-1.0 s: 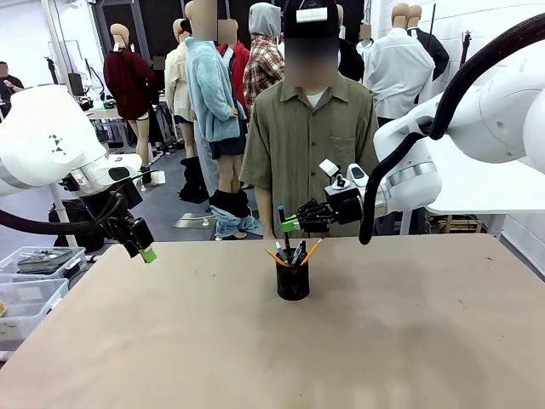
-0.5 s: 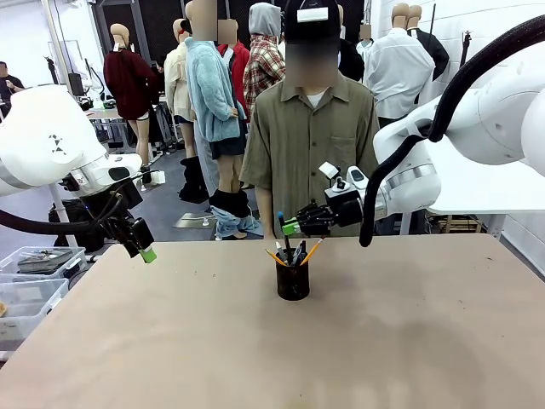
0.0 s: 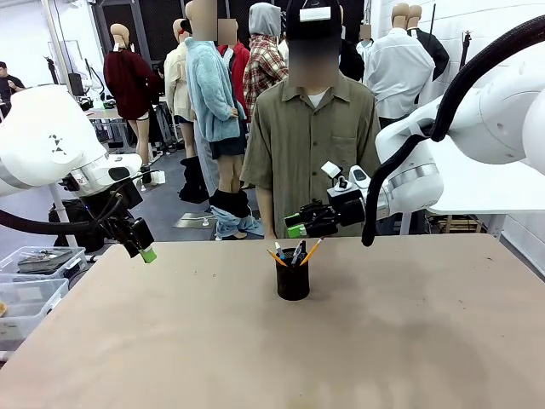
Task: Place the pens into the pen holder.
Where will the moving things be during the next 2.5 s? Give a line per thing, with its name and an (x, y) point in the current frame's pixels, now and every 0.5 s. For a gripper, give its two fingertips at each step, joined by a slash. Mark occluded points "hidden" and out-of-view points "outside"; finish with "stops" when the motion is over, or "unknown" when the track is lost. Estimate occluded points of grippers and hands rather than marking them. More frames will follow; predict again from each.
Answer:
robot's right gripper: (287, 222)/(290, 231) (326, 211)/(325, 220) (389, 209)/(379, 214) (459, 230)/(440, 231) (483, 232)/(458, 229) (483, 235)/(458, 231)

